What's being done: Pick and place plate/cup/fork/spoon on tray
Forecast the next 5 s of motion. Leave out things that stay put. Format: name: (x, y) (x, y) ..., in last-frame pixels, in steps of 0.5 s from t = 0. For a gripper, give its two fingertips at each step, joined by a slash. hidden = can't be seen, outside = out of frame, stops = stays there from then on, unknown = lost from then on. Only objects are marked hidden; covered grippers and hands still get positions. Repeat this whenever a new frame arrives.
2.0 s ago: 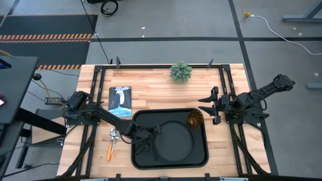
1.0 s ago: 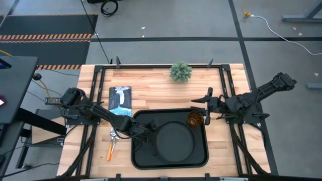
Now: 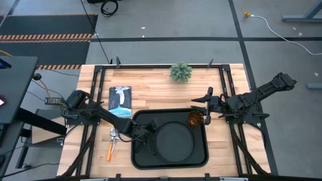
robot's left gripper: (158, 128)/(155, 130) (161, 128)/(158, 130) (162, 127)/(160, 130) (161, 124)/(158, 128) (158, 121)/(155, 125) (153, 119)/(151, 122) (148, 118)/(147, 122) (143, 118)/(144, 122) (126, 118)/(128, 121) (111, 124)/(114, 126) (104, 127)/(106, 130)

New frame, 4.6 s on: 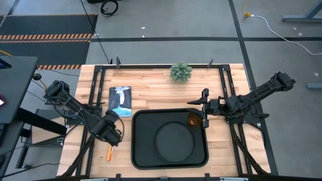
robot's left gripper: (108, 122)/(111, 125) (105, 127)/(107, 129) (110, 127)/(113, 129) (111, 128)/(113, 130) (110, 140)/(113, 141) (108, 142)/(114, 145) (105, 144)/(110, 147) (108, 144)/(112, 146) (108, 143)/(113, 145) stops

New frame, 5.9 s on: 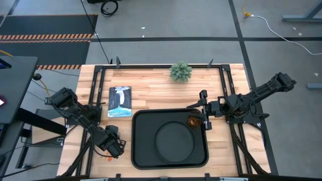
robot's left gripper: (112, 142)/(112, 142) (111, 140)/(111, 140) (111, 139)/(111, 139) (109, 139)/(112, 139) (110, 139)/(113, 140) (112, 139)/(112, 139) (111, 136)/(111, 137) (108, 138)/(109, 138) (101, 141)/(106, 143) (103, 141)/(106, 142) (104, 140)/(106, 140)

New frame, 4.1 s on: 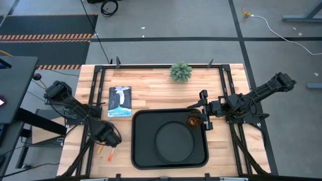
spoon with wooden handle: (106, 139) (106, 139) (107, 138) (108, 135) (108, 134) (110, 133) (111, 133) (110, 134) (106, 136) (105, 139) (105, 139)
robot's left gripper: (101, 141)/(106, 143) (104, 141)/(106, 142) (104, 138)/(106, 139) (106, 135)/(107, 136) (105, 136)/(107, 137) (108, 136)/(108, 136) (112, 130)/(115, 132) (112, 129)/(116, 132) (108, 135)/(109, 136) (106, 134)/(110, 137) (105, 135)/(109, 138)

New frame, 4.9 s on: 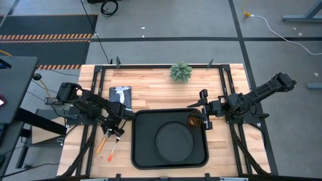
robot's left gripper: (105, 135)/(109, 138) (104, 134)/(108, 136) (104, 130)/(112, 135) (105, 130)/(112, 135) (105, 130)/(111, 134) (108, 126)/(113, 131) (109, 123)/(115, 129) (110, 122)/(116, 127) stops

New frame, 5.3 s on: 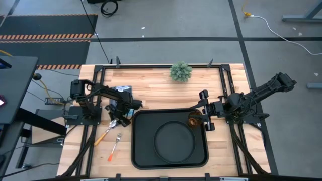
spoon with wooden handle: (106, 133) (111, 127) stops
robot's left gripper: (113, 121)/(117, 125) (119, 117)/(122, 121) (123, 113)/(126, 117) (118, 113)/(121, 119) (114, 117)/(117, 122) (111, 120)/(113, 125) (111, 108)/(112, 110) (113, 103)/(113, 103) (114, 99)/(114, 100) stops
robot's right gripper: (190, 115)/(188, 108) (190, 115)/(189, 108) (186, 115)/(185, 109) (167, 122)/(166, 116) (162, 124)/(161, 118) (141, 130)/(139, 124) (122, 124)/(121, 119) (113, 127)/(112, 122) (112, 127)/(111, 123) (113, 124)/(112, 120) (120, 122)/(120, 118)

